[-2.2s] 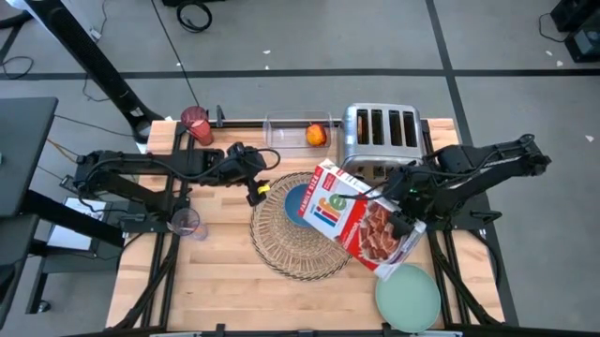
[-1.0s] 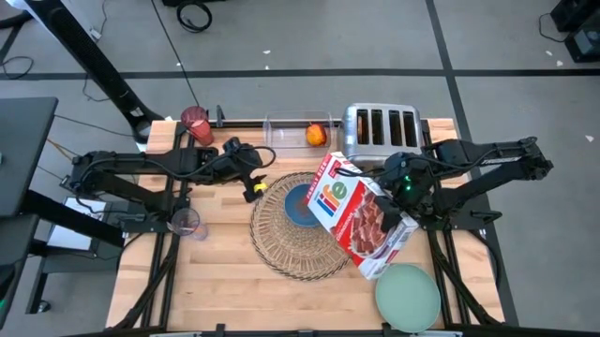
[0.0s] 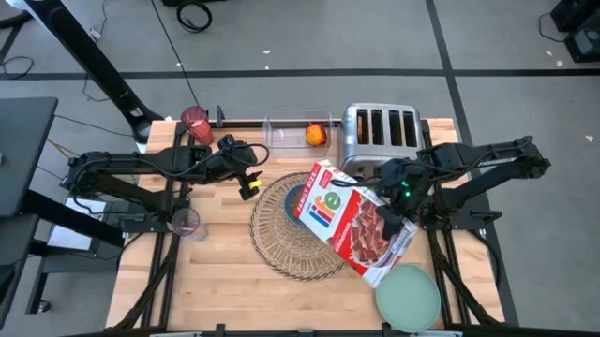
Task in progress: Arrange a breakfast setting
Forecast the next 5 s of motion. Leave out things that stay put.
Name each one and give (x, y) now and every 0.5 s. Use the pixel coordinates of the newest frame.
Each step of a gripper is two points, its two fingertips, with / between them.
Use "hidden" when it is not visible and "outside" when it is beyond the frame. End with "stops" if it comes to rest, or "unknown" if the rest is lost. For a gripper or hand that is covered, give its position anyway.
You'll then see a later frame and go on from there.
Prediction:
Life cereal box: (355, 222) (355, 225) (355, 224) (357, 222) (363, 221) (368, 219) (371, 213) (370, 204) (368, 194) (366, 197) (353, 222)
robot's left gripper: (254, 155)/(262, 172) (254, 156)/(262, 171) (254, 156)/(262, 171) (254, 156)/(262, 171) (253, 152)/(262, 168) (254, 149)/(263, 164) (259, 142)/(269, 156) (258, 129)/(267, 144) (256, 114)/(263, 126) (256, 121)/(263, 131) (249, 124)/(257, 135)
robot's right gripper: (385, 240)/(393, 238) (384, 243)/(393, 242) (381, 240)/(391, 241) (381, 238)/(390, 237) (394, 242)/(401, 237) (408, 241)/(413, 234) (412, 232)/(415, 222) (410, 223)/(410, 212) (403, 214)/(401, 202) (388, 217)/(382, 202) (354, 248)/(347, 232)

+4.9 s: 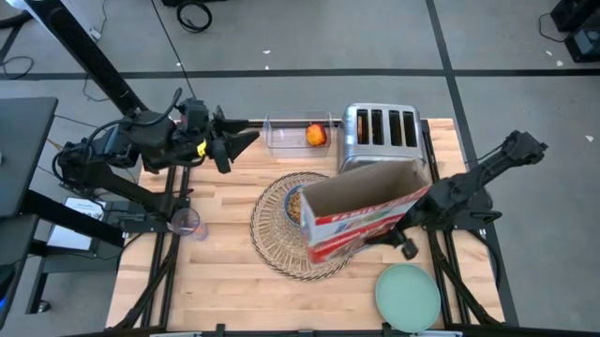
Life cereal box: (364, 213) (306, 264) (256, 302) (240, 304) (245, 301) (243, 292) (240, 287) (240, 287) (240, 287) (228, 293) (197, 300)
robot's left gripper: (252, 123)/(260, 134) (225, 133)/(232, 148) (224, 153)/(227, 171) (225, 155)/(229, 173) (227, 156)/(231, 175) (227, 156)/(231, 176) (233, 172)/(236, 191) (245, 230)/(245, 250) (241, 253)/(242, 274) (231, 281)/(231, 281) (181, 277)/(181, 277)
robot's right gripper: (363, 242)/(355, 227) (324, 282)/(318, 264) (285, 296)/(282, 279) (278, 306)/(275, 291) (278, 303)/(276, 286) (287, 304)/(282, 278) (296, 293)/(291, 270) (300, 293)/(296, 269) (315, 289)/(315, 265) (318, 288)/(318, 265) (322, 295)/(323, 272)

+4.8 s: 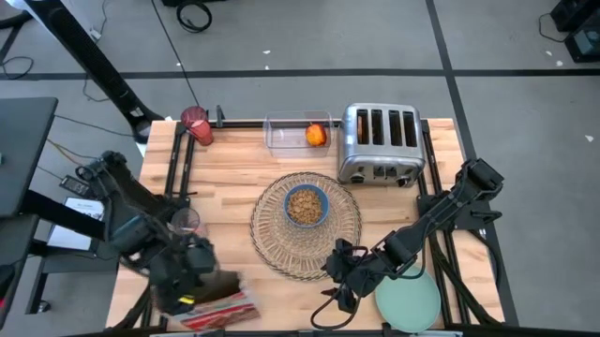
Life cereal box: (209, 302) (179, 297) (175, 301) stops
robot's left gripper: (202, 285)/(202, 285) (174, 286)/(174, 286) (168, 288)/(168, 292) (172, 285)/(172, 299) (173, 287)/(172, 300) (215, 233)/(215, 247) (265, 172)/(272, 183) (242, 163)/(251, 167) (215, 205)/(226, 206) (205, 220)/(217, 219) (192, 221)/(202, 221)
robot's right gripper: (321, 294)/(321, 271) (322, 295)/(323, 272) (321, 298)/(321, 275) (316, 294)/(315, 268) (312, 291)/(311, 264) (331, 254)/(329, 225) (345, 229)/(347, 204) (349, 200)/(347, 176) (362, 181)/(359, 159) (367, 183)/(366, 162) (360, 180)/(360, 159)

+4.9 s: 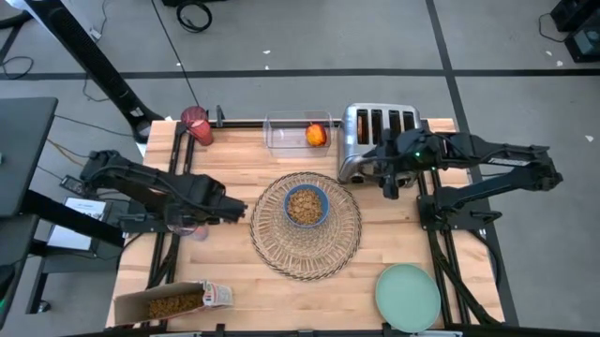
clear plastic cup: (189, 225) (189, 225) (192, 221) (201, 202) (211, 181) stops
spoon with orange handle: (184, 228) (184, 228) (186, 225) (197, 206) (206, 184) stops
robot's left gripper: (195, 222)/(206, 222) (190, 221)/(200, 221) (201, 221)/(202, 221) (215, 201)/(216, 202) (222, 175)/(222, 175) (218, 175)/(222, 176) (219, 169)/(225, 170) (214, 168)/(215, 175) (212, 163)/(212, 170) (200, 171)/(199, 178) (197, 173)/(197, 180)

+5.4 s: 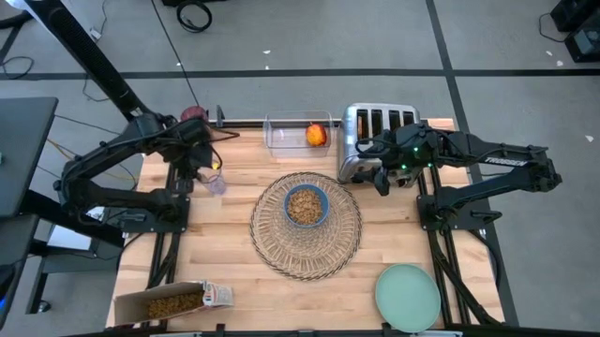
clear plastic cup: (211, 180) (211, 179) (211, 177) (211, 171) (211, 160) (216, 153) stops
spoon with orange handle: (206, 181) (206, 179) (206, 178) hidden hidden (208, 150) (208, 139) (252, 166) (318, 179) (329, 188) (330, 191)
robot's left gripper: (199, 170)/(198, 177) (203, 173)/(203, 180) (204, 175)/(203, 179) (203, 176)/(203, 178) (203, 172)/(203, 173) (204, 162)/(204, 163) (208, 147)/(208, 148) (259, 166)/(259, 166) (295, 196)/(295, 196) (300, 209)/(299, 209) (300, 210)/(299, 210)
robot's right gripper: (352, 175)/(356, 158) (350, 176)/(354, 158) (350, 176)/(353, 158) (349, 175)/(352, 157) (349, 176)/(352, 158) (349, 178)/(352, 159) (351, 171)/(352, 152) (361, 177)/(359, 156) (364, 189)/(360, 168) (326, 209)/(324, 192) (316, 206)/(315, 198)

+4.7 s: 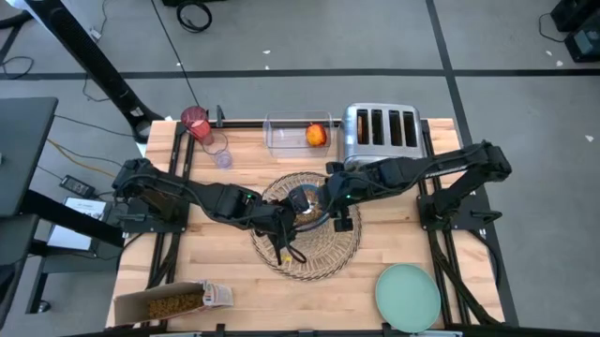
spoon with orange handle: (330, 191) (330, 191) (331, 192) (352, 207) (357, 227) (347, 227) stops
robot's left gripper: (300, 210)/(299, 211) (300, 209)/(299, 209) (302, 203)/(298, 206) (269, 175)/(267, 190) (254, 165)/(259, 179) (255, 165)/(262, 178) (255, 165)/(262, 178) (255, 166)/(262, 179) (255, 166)/(262, 179) (255, 166)/(262, 179) (255, 160)/(263, 172)
robot's right gripper: (319, 209)/(317, 195) (315, 205)/(315, 200) (316, 204)/(315, 203) (339, 207)/(340, 206) (353, 218)/(354, 218) (342, 220)/(343, 220) (341, 217)/(343, 217) (341, 217)/(343, 217) (340, 218)/(344, 218) (347, 213)/(352, 213) (338, 201)/(342, 198)

